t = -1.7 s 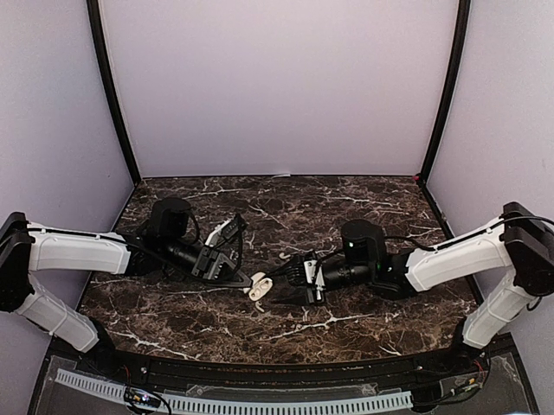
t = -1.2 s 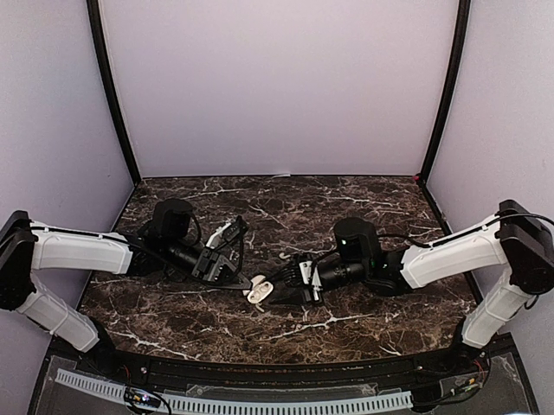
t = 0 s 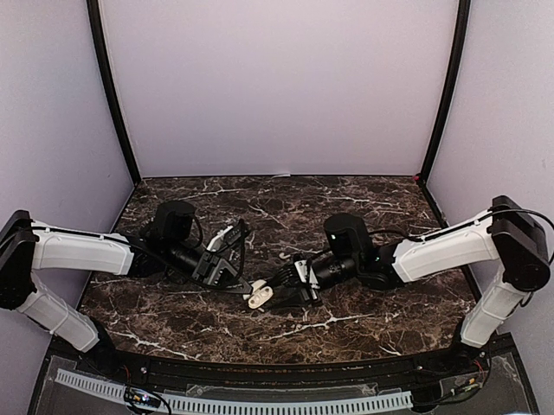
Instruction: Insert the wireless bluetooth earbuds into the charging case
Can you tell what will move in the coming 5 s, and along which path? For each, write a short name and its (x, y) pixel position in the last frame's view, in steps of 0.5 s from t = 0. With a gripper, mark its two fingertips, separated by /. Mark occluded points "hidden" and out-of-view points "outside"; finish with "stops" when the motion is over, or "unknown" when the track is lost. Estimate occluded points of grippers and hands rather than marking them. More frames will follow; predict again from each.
white charging case: (259, 294) (258, 296) (258, 299) (260, 287) (263, 261) (254, 259) (253, 257) (248, 261) (240, 269) (236, 274) (232, 275)
robot's left gripper: (252, 292)/(250, 291) (252, 295)/(250, 294) (254, 295)/(249, 295) (237, 264)/(235, 275) (223, 266)/(223, 285) (225, 260)/(227, 291) (226, 269)/(227, 304) (230, 274)/(231, 303) (230, 272)/(230, 301) (228, 270)/(228, 295) (228, 275)/(228, 292)
robot's right gripper: (269, 307)/(263, 291) (268, 305)/(262, 294) (269, 307)/(264, 299) (272, 306)/(267, 299) (270, 273)/(270, 264) (259, 273)/(259, 265) (257, 271)/(258, 262) (252, 275)/(253, 266) (244, 287)/(244, 278) (240, 290)/(241, 281) (238, 290)/(238, 281)

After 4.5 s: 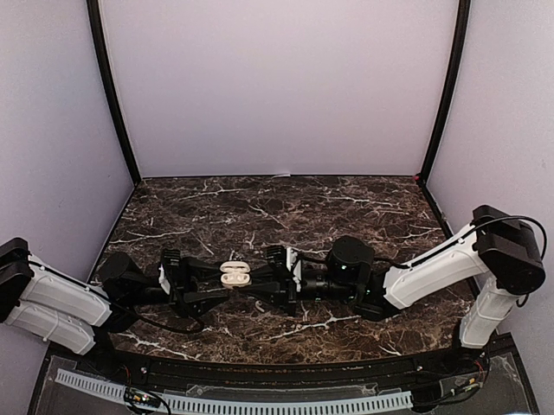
white charging case: (235, 274) (232, 275) (230, 276) (229, 276) (224, 271) (217, 266) (212, 260) (206, 254) (202, 248) stops
robot's left gripper: (228, 270)/(228, 295) (228, 275)/(228, 292) (228, 278)/(228, 292) (228, 279)/(228, 291) (222, 275)/(223, 285) (214, 269)/(216, 278) (208, 266)/(211, 275) (206, 265)/(210, 273) (198, 253)/(203, 260) stops
robot's right gripper: (240, 290)/(241, 280) (237, 291)/(238, 281) (235, 291)/(235, 282) (234, 292)/(234, 283) (242, 306)/(245, 272) (265, 305)/(276, 260) (289, 271)/(315, 248) (289, 279)/(313, 264) (268, 283)/(286, 273) (273, 274)/(289, 265) (277, 257)/(288, 249)

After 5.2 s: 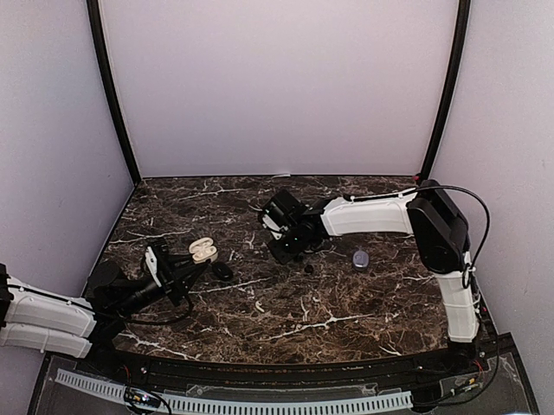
white charging case: (203, 251) (203, 251) (203, 251) (205, 252) (211, 262) (219, 273) (222, 274) stops
robot's left gripper: (200, 256)/(205, 263) (200, 256)/(205, 263) (200, 256)/(205, 263) (201, 258)/(206, 265) (207, 265)/(211, 273) (215, 279)/(219, 287) (218, 278)/(221, 287) stops
robot's right gripper: (276, 255)/(286, 248) (277, 254)/(284, 249) (281, 255)/(286, 252) (279, 255)/(282, 253) (277, 240)/(280, 239) (273, 250)/(276, 249) (247, 266)/(249, 266) (236, 261)/(237, 261) (233, 269)/(234, 268) (233, 273)/(235, 272) (230, 277)/(232, 276)

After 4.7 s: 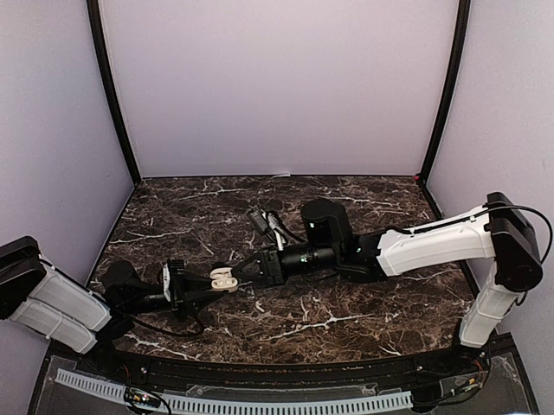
white charging case: (223, 279) (225, 272) (237, 253) (251, 246) (253, 242) (253, 243) (253, 245) stops
robot's left gripper: (220, 282)/(222, 291) (223, 275)/(225, 284) (236, 256)/(239, 265) (247, 251)/(251, 259) (249, 248)/(254, 256) (249, 248)/(254, 257) (249, 250)/(253, 258) (248, 250)/(253, 259) (249, 251)/(254, 260) stops
robot's right gripper: (233, 274)/(234, 273) (233, 275)/(235, 274) (239, 255)/(241, 254) (248, 251)/(249, 252) (251, 247)/(252, 247) (249, 249)/(250, 249) stops

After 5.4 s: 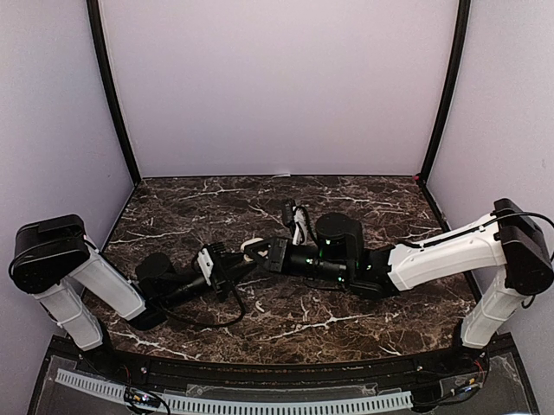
white charging case: (254, 250) (254, 250) (254, 250) (253, 249) (252, 249) (253, 249) (255, 253) (259, 261) (264, 267) (268, 272) (269, 275)
white earbud: hidden hidden hidden hidden hidden hidden (252, 257) (255, 265) (259, 270) (263, 275) (264, 278)
robot's left gripper: (250, 255)/(255, 264) (250, 255)/(255, 264) (250, 255)/(254, 264) (249, 255)/(254, 263) (249, 253)/(254, 261) (249, 253)/(254, 261) (251, 257)/(255, 265) (255, 266)/(258, 275) (259, 272)/(262, 280) (264, 278)/(266, 286) (264, 281)/(266, 290)
robot's right gripper: (246, 249)/(251, 251) (245, 250)/(252, 251) (245, 249)/(252, 251) (244, 249)/(253, 250) (249, 245)/(259, 247) (272, 235)/(281, 233) (292, 237)/(303, 224) (294, 269)/(298, 251) (292, 278)/(294, 264) (292, 281)/(293, 268) (291, 287)/(290, 271)

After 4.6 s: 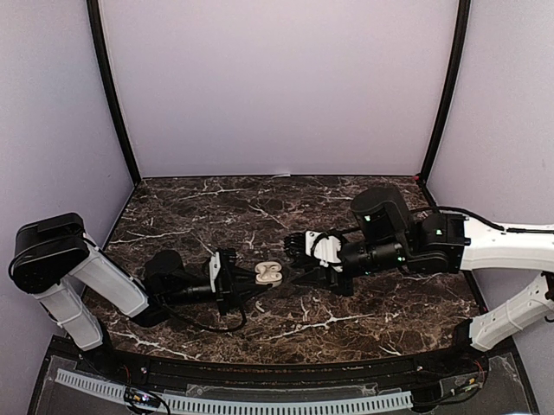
white charging case: (268, 273) (269, 276) (271, 278) (273, 282) (275, 284) (276, 284) (277, 284) (278, 283) (278, 281) stops
white earbud: (263, 276) (264, 278) (265, 279) hidden hidden hidden hidden hidden (273, 283) stops
robot's left gripper: (264, 278)/(266, 287) (264, 281)/(266, 290) (266, 282)/(268, 291) (269, 286)/(270, 295) (271, 287)/(271, 296) (271, 289)/(272, 298) (272, 289)/(272, 298) (273, 286)/(273, 295) (273, 284)/(274, 293) stops
robot's right gripper: (292, 282)/(292, 268) (291, 288)/(290, 272) (288, 289)/(286, 275) (282, 292)/(279, 279) (281, 291)/(278, 277) (280, 290)/(277, 278) (278, 289)/(275, 277) (283, 275)/(284, 264) (293, 274)/(299, 270) (279, 280)/(290, 276) (276, 273)/(287, 270)

